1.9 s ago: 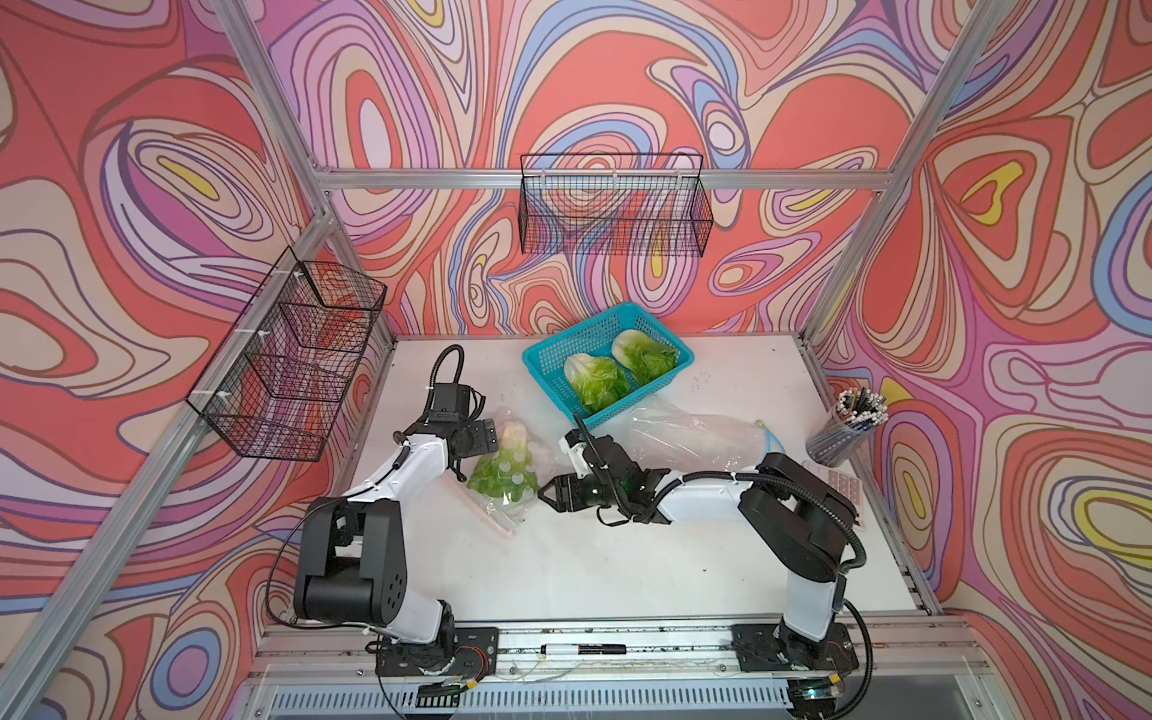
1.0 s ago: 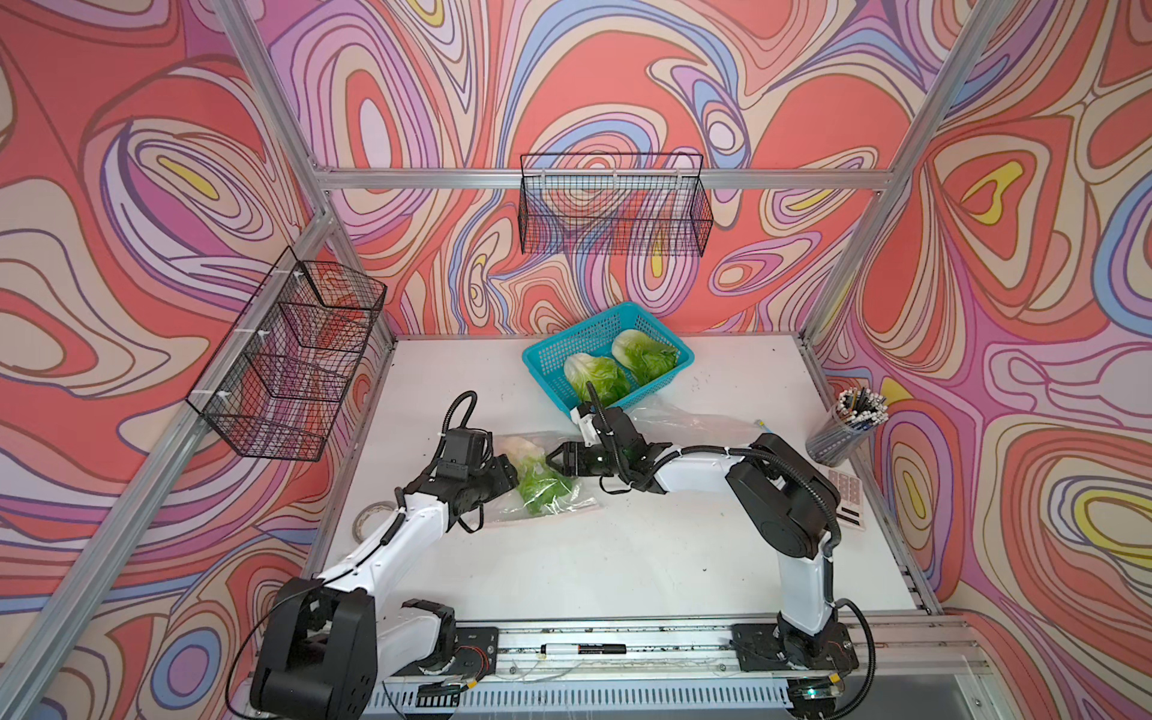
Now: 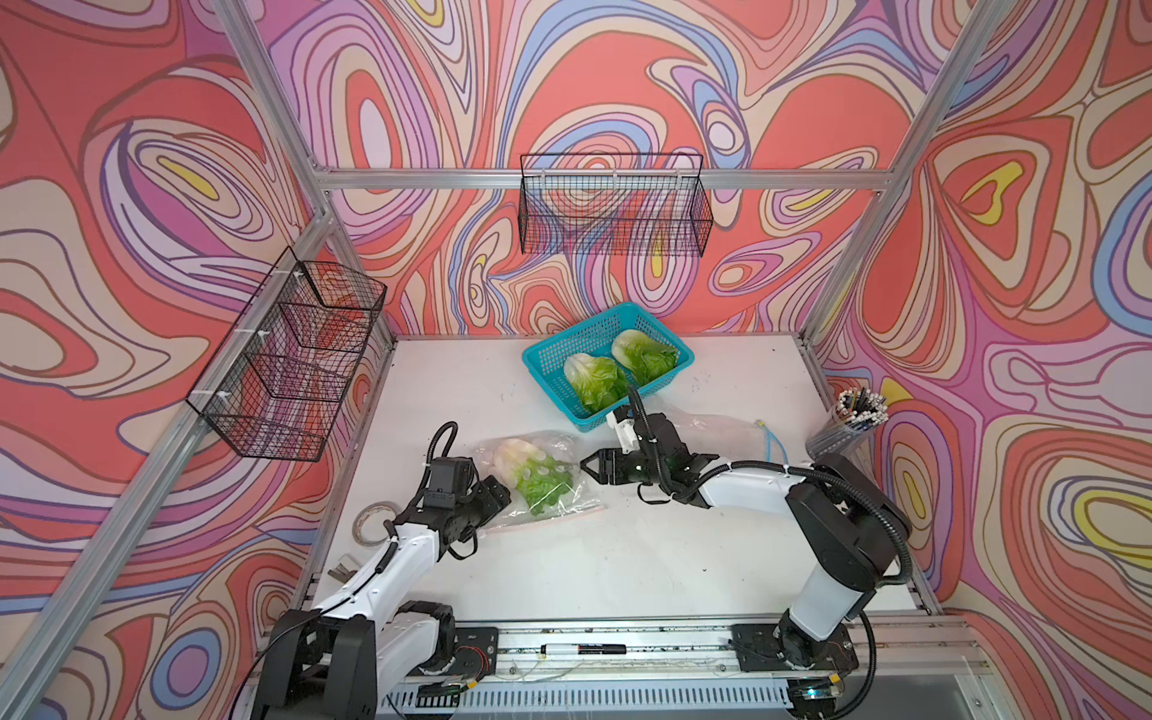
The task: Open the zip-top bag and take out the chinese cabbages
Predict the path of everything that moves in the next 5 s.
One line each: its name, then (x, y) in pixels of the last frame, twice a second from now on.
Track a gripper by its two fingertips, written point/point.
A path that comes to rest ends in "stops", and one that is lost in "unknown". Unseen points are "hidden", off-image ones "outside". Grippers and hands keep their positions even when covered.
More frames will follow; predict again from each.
clear zip-top bag with pink zipper: (536, 477) (538, 474) (538, 473) (537, 472) (540, 472) (540, 472) (539, 469) (540, 464) (544, 459) stops
robot's left gripper: (480, 516)/(507, 492) (501, 512)/(518, 491) (506, 506)/(517, 491) (503, 507)/(518, 486) (480, 508)/(499, 476) (476, 513)/(496, 478) (476, 515)/(497, 480) (468, 504)/(495, 473) (470, 471)/(505, 455) (496, 446)/(532, 451) (522, 436)/(552, 452)
robot's right gripper: (581, 465)/(602, 463) (595, 463)/(616, 461) (595, 472)/(615, 460) (552, 528)/(562, 495) (527, 556)/(529, 527) (516, 550)/(514, 529) (515, 529)/(515, 529) (520, 503)/(520, 503) (532, 468)/(532, 468) (541, 455)/(541, 455) (546, 451)/(546, 451)

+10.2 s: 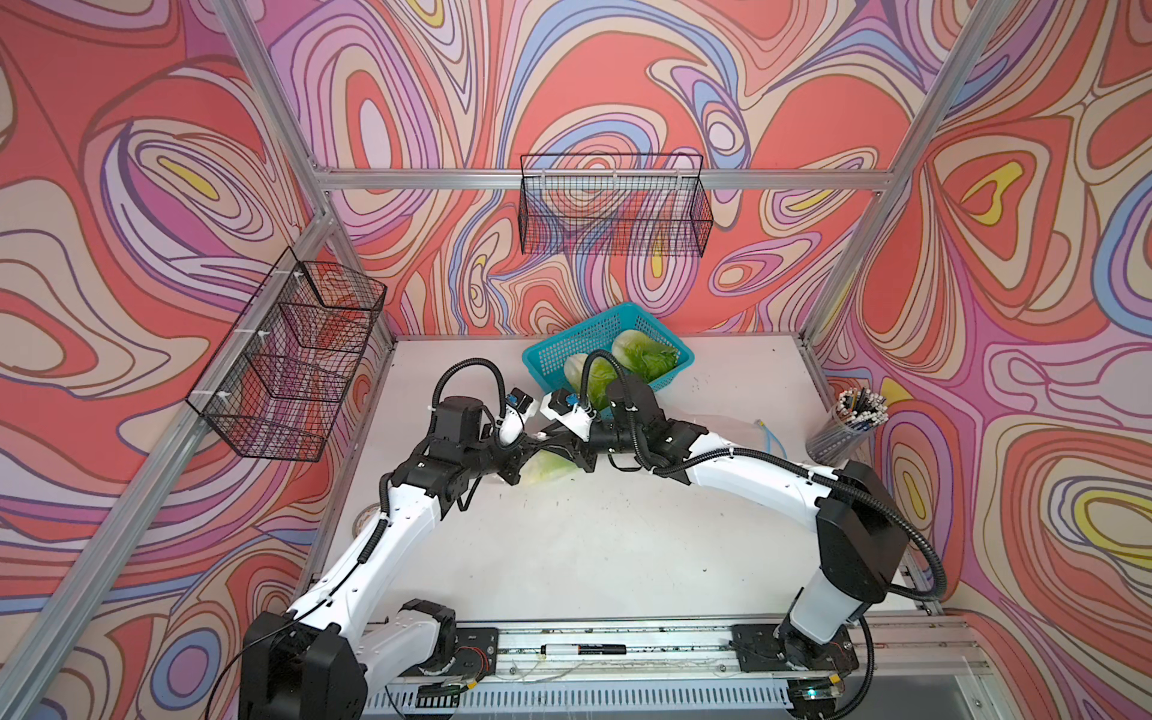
robot's left gripper: (541, 445)/(541, 445) (541, 445)/(541, 445) (540, 445)/(541, 445) (536, 442)/(536, 442) (521, 432)/(537, 443) (520, 426)/(536, 438) (532, 425)/(538, 430) (536, 428)/(536, 428) (532, 423)/(532, 423) (516, 418)/(517, 418) (508, 421)/(508, 421)
robot's right gripper: (539, 445)/(542, 435) (539, 445)/(541, 435) (539, 440)/(540, 436) (542, 440)/(542, 438) (543, 436)/(544, 434) (540, 437)/(541, 435) (540, 434)/(541, 432) (540, 433)/(541, 431) (543, 430)/(543, 428) (563, 437)/(564, 435) (599, 452)/(599, 451)

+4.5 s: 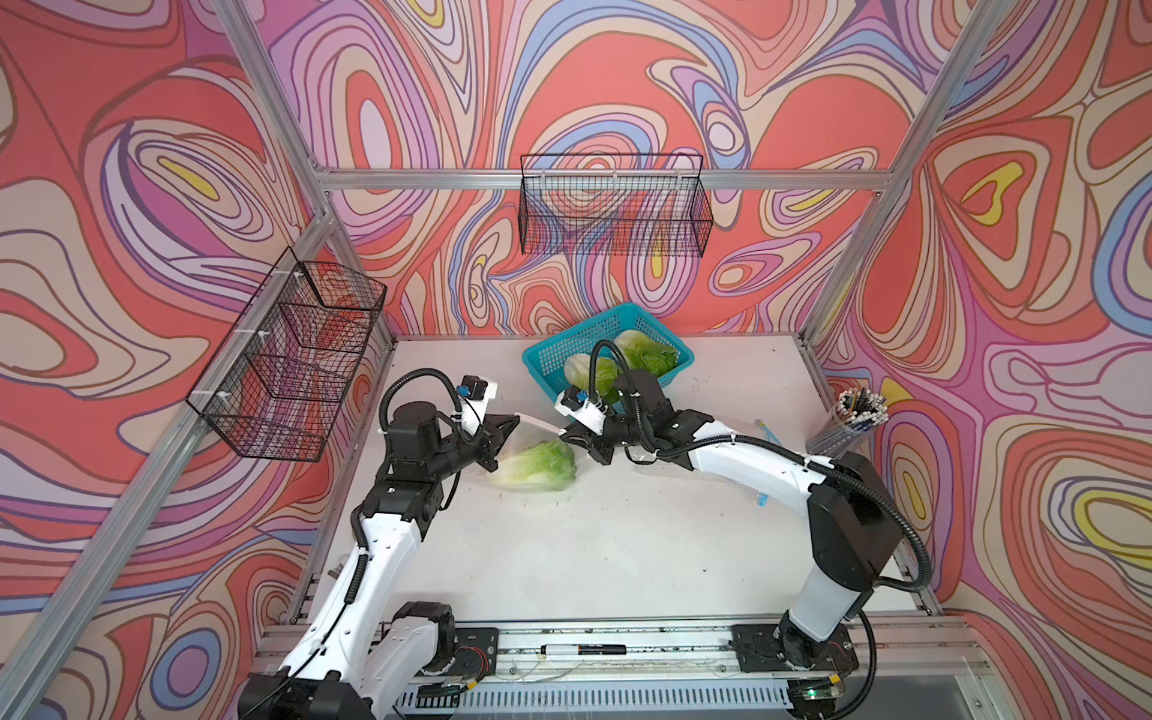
robot's left gripper: (516, 418)/(517, 418) (508, 421)/(508, 421) (503, 421)/(504, 422) (507, 424)/(507, 425) (512, 426)/(513, 426) (532, 434)/(532, 434) (540, 438)/(540, 438) (547, 445)/(547, 445) stops
robot's right gripper: (563, 437)/(564, 435) (599, 452)/(599, 451) (617, 457)/(617, 455) (616, 452)/(617, 451) (611, 446)/(612, 445) (608, 451)/(609, 450) (613, 471)/(618, 465) (618, 470)/(628, 458) (605, 461)/(612, 454) (600, 464)/(606, 461) (593, 463)/(599, 461)

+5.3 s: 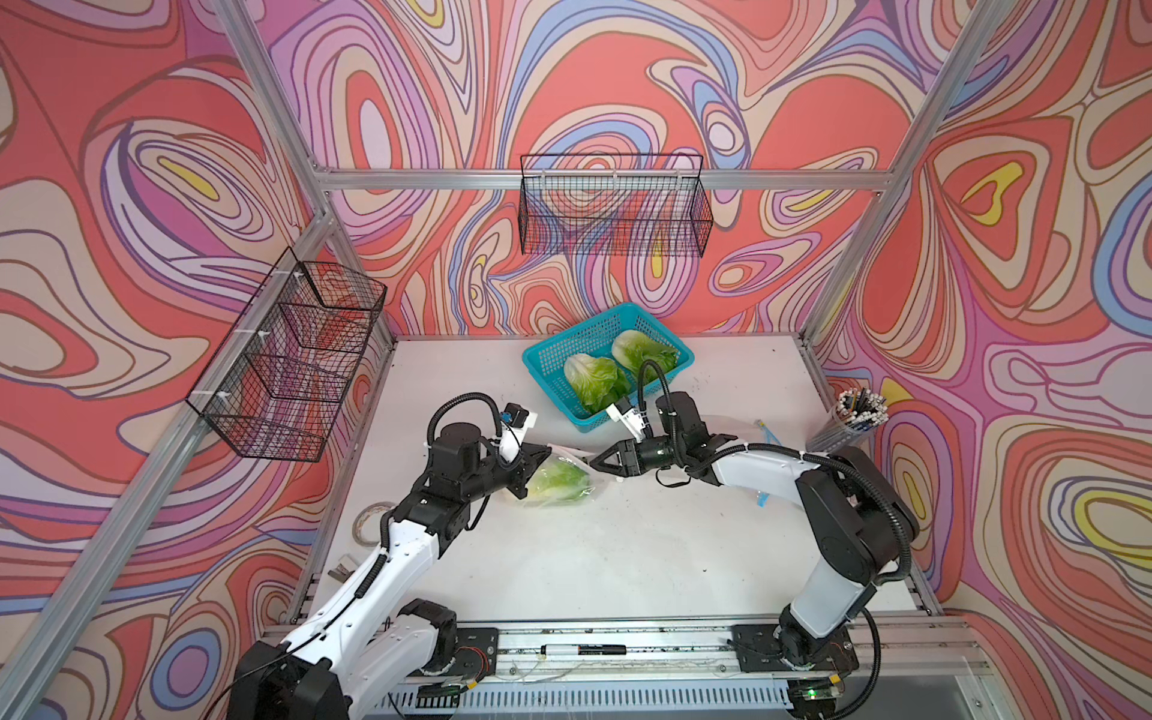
robot's left gripper: (550, 450)/(550, 450) (552, 452)/(552, 452) (555, 453)/(555, 454) (556, 452)/(557, 452) (546, 443)/(559, 452) (504, 447)/(545, 461) (460, 462)/(506, 457) (450, 488)/(483, 460) (477, 492)/(494, 461) (490, 483)/(499, 461) (495, 469)/(496, 468)
robot's right gripper: (591, 465)/(597, 463) (585, 468)/(591, 466) (576, 469)/(582, 468) (560, 478)/(566, 477) stops

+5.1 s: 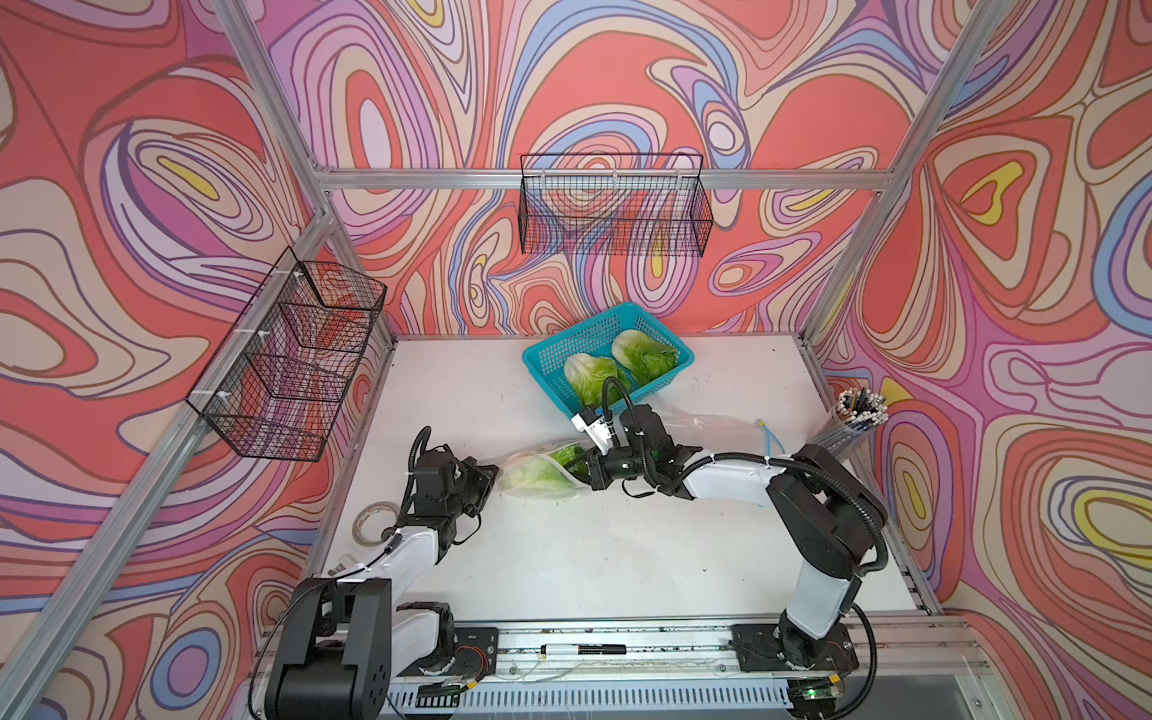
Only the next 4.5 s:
chinese cabbage: (545, 472) (549, 464) (546, 445) (548, 422) (563, 382) (569, 382) stops
robot's left gripper: (496, 469)/(496, 468) (488, 472)/(488, 472) (482, 480)/(482, 479) (482, 484)/(482, 483) (480, 488)/(481, 487) (472, 475)/(473, 475) (460, 472)/(460, 472) (459, 473)/(459, 473) (458, 469)/(458, 469) (469, 455)/(469, 455)
robot's right gripper: (562, 471)/(562, 471) (573, 464)/(573, 464) (576, 433)/(576, 433) (574, 409)/(574, 409) (590, 367)/(590, 367) (575, 341)/(575, 341) (565, 372)/(565, 372) (571, 379)/(571, 379) (576, 385)/(578, 385) (580, 363)/(606, 355)

